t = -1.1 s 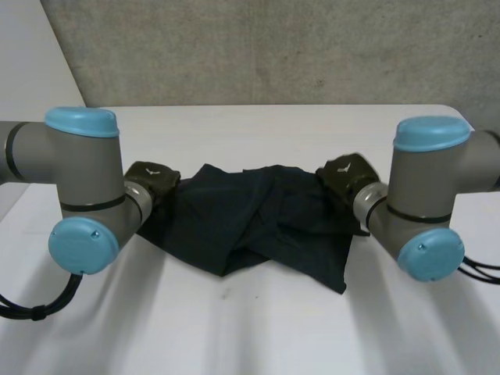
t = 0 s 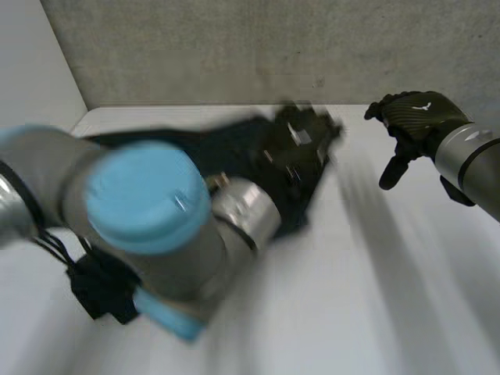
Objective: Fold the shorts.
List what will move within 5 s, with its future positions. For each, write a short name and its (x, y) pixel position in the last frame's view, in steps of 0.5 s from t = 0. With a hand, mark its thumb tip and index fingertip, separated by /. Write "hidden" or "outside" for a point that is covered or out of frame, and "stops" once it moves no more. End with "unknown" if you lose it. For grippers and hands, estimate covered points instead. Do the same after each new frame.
dark navy shorts: (191, 203) (220, 249) (216, 248) (239, 250) (277, 253) (277, 252) (273, 243) (225, 226) (214, 221) (211, 220) (218, 226)
left robot hand: (327, 162)/(342, 129) (248, 268)/(260, 201) (203, 272)/(221, 201) (224, 256)/(234, 179) (255, 223)/(251, 135) (201, 317)/(203, 257) (186, 269)/(190, 236) (190, 170)/(193, 133) (194, 220)/(192, 174) (198, 307)/(190, 252) (196, 273)/(197, 232)
right robot hand: (385, 185)/(366, 117) (377, 225)/(346, 163) (349, 248)/(319, 198) (336, 214)/(316, 178) (332, 166)/(317, 141) (334, 168)/(318, 143) (328, 181)/(312, 157) (294, 220)/(281, 187) (287, 220)/(274, 184) (287, 211)/(273, 173) (287, 214)/(272, 183)

